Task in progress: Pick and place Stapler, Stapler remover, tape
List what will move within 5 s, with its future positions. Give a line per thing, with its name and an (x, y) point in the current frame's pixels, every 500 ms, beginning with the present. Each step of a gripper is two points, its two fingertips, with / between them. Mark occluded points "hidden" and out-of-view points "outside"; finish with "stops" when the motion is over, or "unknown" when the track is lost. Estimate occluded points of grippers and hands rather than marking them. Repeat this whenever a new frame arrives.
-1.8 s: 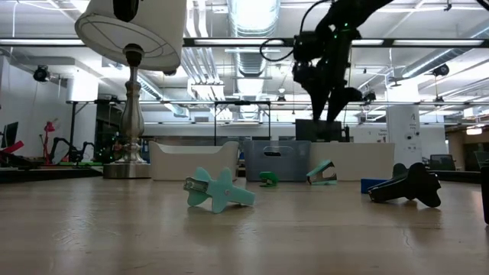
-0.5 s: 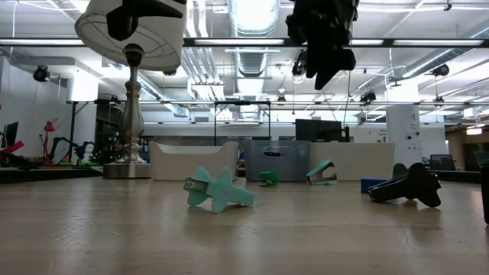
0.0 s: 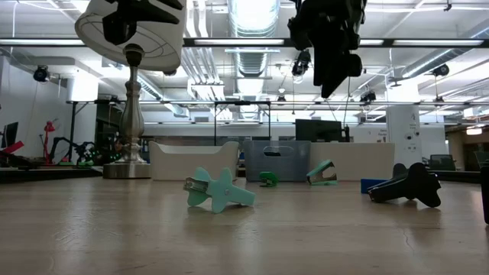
small blue stapler: (377, 186) (377, 186) (377, 186) (377, 186) (377, 186) (377, 186) (377, 186) (372, 183) (347, 169) hidden hidden
robot's left gripper: (173, 19)/(176, 8) (177, 42)/(181, 32) (180, 57)/(185, 48) (191, 40)/(195, 28) (206, 3)/outside (207, 5)/outside stops
robot's right gripper: (318, 87)/(325, 98) (327, 91)/(332, 102) (350, 104)/(350, 114) (371, 141)/(373, 147) (380, 154)/(386, 161) (369, 161)/(378, 169) (387, 188)/(395, 193) (386, 191)/(390, 193) (354, 173)/(357, 174) (273, 112)/(276, 115) (274, 140)/(279, 142)

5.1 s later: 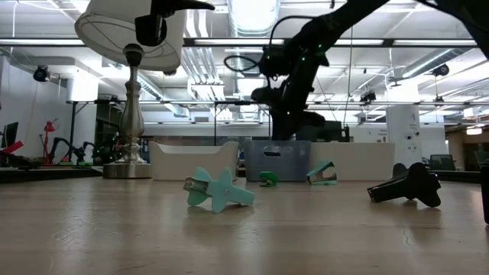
robot's left gripper: (207, 6)/outside (206, 5)/outside (206, 2)/outside (206, 2)/outside (205, 0)/outside outside outside outside outside outside outside
robot's right gripper: (275, 144)/(279, 146) (269, 158)/(273, 159) (270, 159)/(278, 160) (268, 151)/(278, 153) (255, 111)/(258, 116) (254, 101)/(252, 106) (267, 106)/(257, 110) (266, 140)/(255, 138) (275, 167)/(264, 163) (276, 175)/(266, 172) (279, 186)/(271, 183)

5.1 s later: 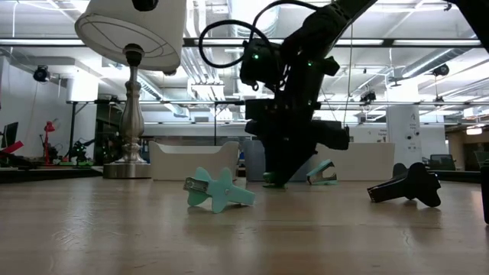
small green stapler: (274, 180) (265, 155) (239, 114) (256, 133) (273, 151) hidden hidden hidden hidden hidden hidden
robot's left gripper: outside outside outside outside outside outside outside outside outside outside (214, 20)/(218, 7)
robot's right gripper: (281, 189)/(272, 186) (265, 161)/(262, 160) (240, 118)/(239, 118) (266, 135)/(268, 136) (274, 156)/(277, 156) (276, 157)/(281, 157) (273, 136)/(280, 138) (285, 87)/(288, 94) (336, 84)/(337, 94) (358, 103)/(357, 114) (481, 80)/(470, 97)

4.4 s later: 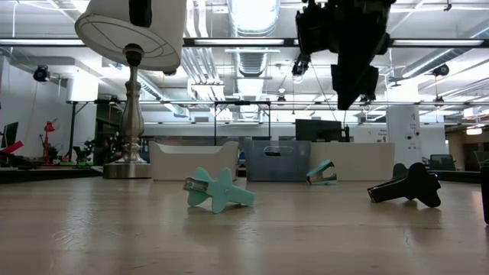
large black stapler: (487, 194) (487, 194) (487, 194) (487, 194) hidden hidden (434, 137) (296, 99) (275, 114) (278, 146) (278, 156)
robot's left gripper: outside (211, 17)/(214, 5) (226, 22)/(230, 9) outside outside outside outside outside outside stops
robot's right gripper: (346, 95)/(346, 108) (451, 97)/(444, 111) outside outside outside outside (428, 127)/(443, 148) (263, 95)/(279, 106) (266, 106)/(278, 111) (266, 138)/(278, 142) (265, 153)/(278, 156)

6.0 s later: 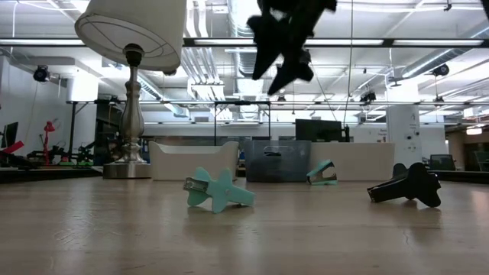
black staple remover: (407, 186) (407, 186) (407, 186) (407, 186) (407, 186) (388, 169) (342, 128) hidden hidden hidden hidden
robot's right gripper: (255, 84)/(269, 96) (319, 55)/(324, 80) (368, 115)/(367, 133) (398, 152)/(398, 167) (399, 173)/(398, 184) (399, 182)/(398, 185) (345, 128)/(345, 128) outside outside outside outside

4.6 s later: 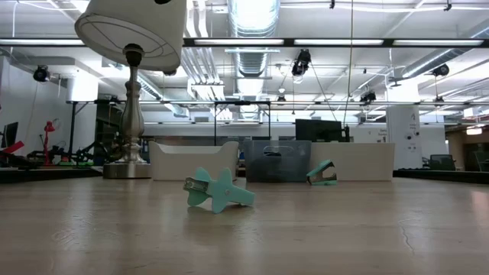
black staple remover: hidden hidden hidden hidden hidden (185, 64) (187, 115) hidden hidden hidden hidden
robot's left gripper: outside outside outside outside outside (187, 61)/(187, 61) (191, 116)/(192, 116) (190, 132)/(191, 132) (189, 135)/(196, 131) (209, 92)/(215, 87) (192, 4)/outside
robot's right gripper: outside outside outside outside outside outside outside outside outside outside/(260, 4) (290, 84)/(294, 90)

